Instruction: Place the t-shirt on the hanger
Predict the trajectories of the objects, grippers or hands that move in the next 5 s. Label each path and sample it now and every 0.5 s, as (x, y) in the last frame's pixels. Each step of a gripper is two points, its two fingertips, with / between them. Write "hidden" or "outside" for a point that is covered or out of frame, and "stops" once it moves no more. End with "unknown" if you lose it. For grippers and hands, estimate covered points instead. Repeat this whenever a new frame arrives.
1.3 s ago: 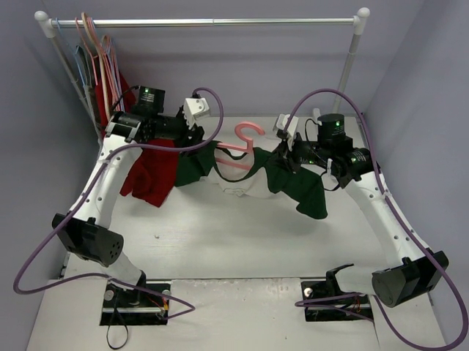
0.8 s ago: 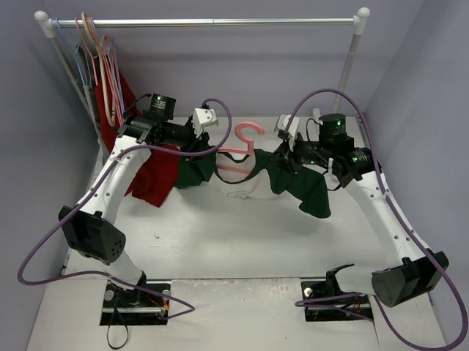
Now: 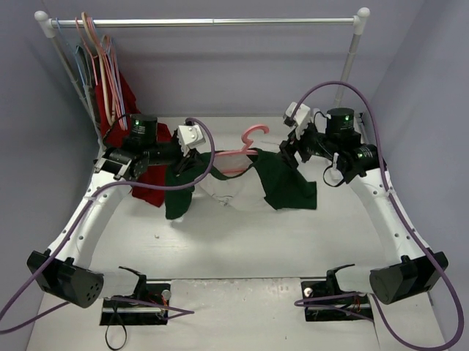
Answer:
green and white t-shirt: (239, 183) (226, 155) (215, 116) (212, 125) (203, 139) (196, 129) (200, 129) stops
thick pink plastic hanger: (243, 155) (233, 114) (225, 63) (215, 68) (198, 74) (187, 53) (195, 57) stops
robot's left gripper: (204, 159)/(205, 161) (202, 150)/(203, 151) (187, 85)/(189, 86) (211, 124)/(212, 125) (176, 99)/(178, 99) (176, 76)/(177, 77) (177, 78)/(189, 80) (138, 92)/(167, 96) (109, 177)/(137, 180) (105, 195)/(132, 199) (114, 198)/(140, 202)
robot's right gripper: (276, 155)/(287, 138) (282, 148)/(298, 131) (293, 130)/(315, 114) (294, 128)/(316, 113) (294, 128)/(316, 114) (294, 130)/(316, 116) (296, 140)/(317, 126) (299, 148)/(327, 133) (322, 169)/(355, 162) (324, 177)/(356, 173) (327, 179)/(359, 178)

